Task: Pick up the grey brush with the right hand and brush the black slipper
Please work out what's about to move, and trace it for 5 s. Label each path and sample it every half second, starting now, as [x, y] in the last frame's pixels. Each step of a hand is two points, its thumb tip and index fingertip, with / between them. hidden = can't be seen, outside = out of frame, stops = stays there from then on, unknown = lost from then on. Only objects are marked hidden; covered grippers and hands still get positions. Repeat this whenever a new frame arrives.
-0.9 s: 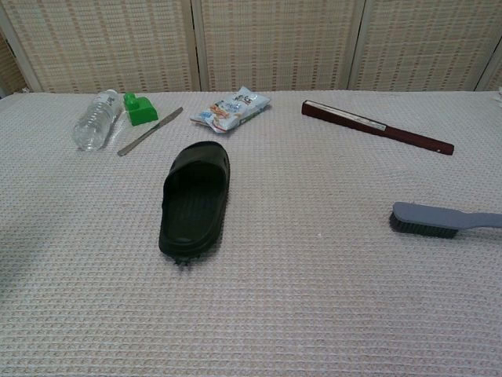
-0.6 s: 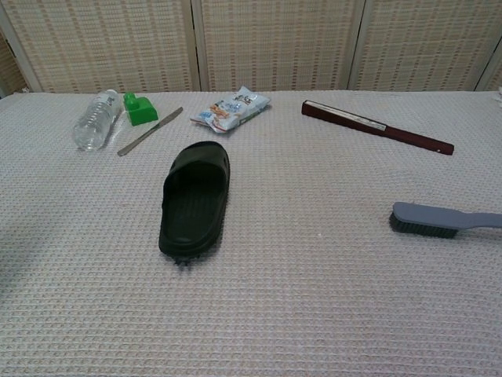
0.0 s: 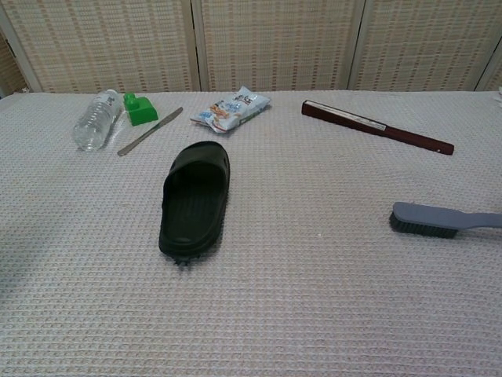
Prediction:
grey brush: [455, 221] [455, 221] [455, 221] [454, 219] [453, 212] [453, 192] [432, 165] [352, 132] [267, 136] [228, 143] [251, 145]
right robot hand: outside [500, 238]/[482, 210] [482, 237]/[468, 211] [475, 230]/[466, 213] [473, 216]/[466, 205] [477, 192]/[467, 181] [455, 168]/[445, 154] [368, 139]/[363, 124] [280, 142]/[278, 130] [240, 150]/[239, 137] [261, 155]/[261, 136]

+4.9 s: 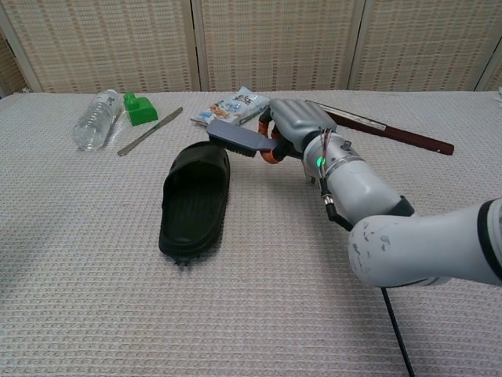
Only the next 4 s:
grey brush: [253, 145] [236, 145] [238, 149] [235, 149] [224, 143] [234, 148] [227, 145] [245, 149] [329, 151]
right robot hand: [264, 155]/[263, 136] [246, 156]/[246, 139] [246, 163]/[246, 146] [242, 164]/[241, 147] [230, 159]/[229, 141] [239, 162]/[238, 144] [233, 160]/[232, 142] [250, 162]/[249, 143] [332, 160]/[330, 143]

